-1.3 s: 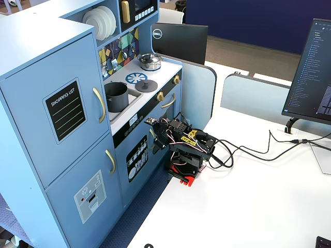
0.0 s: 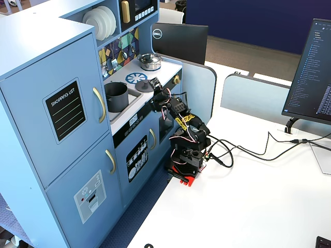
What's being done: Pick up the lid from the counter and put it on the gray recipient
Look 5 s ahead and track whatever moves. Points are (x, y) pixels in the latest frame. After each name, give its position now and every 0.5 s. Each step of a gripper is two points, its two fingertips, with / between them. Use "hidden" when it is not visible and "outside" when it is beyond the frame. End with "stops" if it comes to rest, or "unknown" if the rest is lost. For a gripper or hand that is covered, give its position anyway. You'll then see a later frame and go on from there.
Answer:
gray round lid: (146, 86) (146, 86) (146, 86) (146, 86) (146, 85) (146, 84) (146, 82) (147, 71) (130, 74) (118, 82) (115, 86)
black robot gripper: (145, 105)/(148, 104) (150, 85)/(152, 84) (141, 89)/(153, 85) (139, 86)/(150, 83) (138, 83)/(148, 80) (140, 82)/(147, 80) (142, 80)/(146, 79) (140, 70)/(144, 68) (125, 73)/(128, 70) (114, 80)/(117, 78) (110, 85)/(113, 82)

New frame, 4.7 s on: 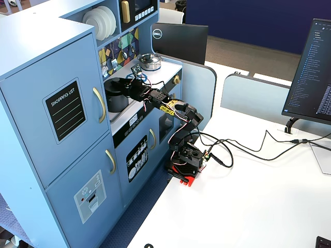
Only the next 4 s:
black robot gripper: (111, 84)/(114, 81) (109, 85)/(112, 82) (110, 88)/(117, 83) (112, 91)/(122, 83) (132, 107)/(140, 100) (140, 138)/(145, 132) (144, 143)/(147, 140) (155, 151)/(156, 150) (154, 151)/(155, 150)

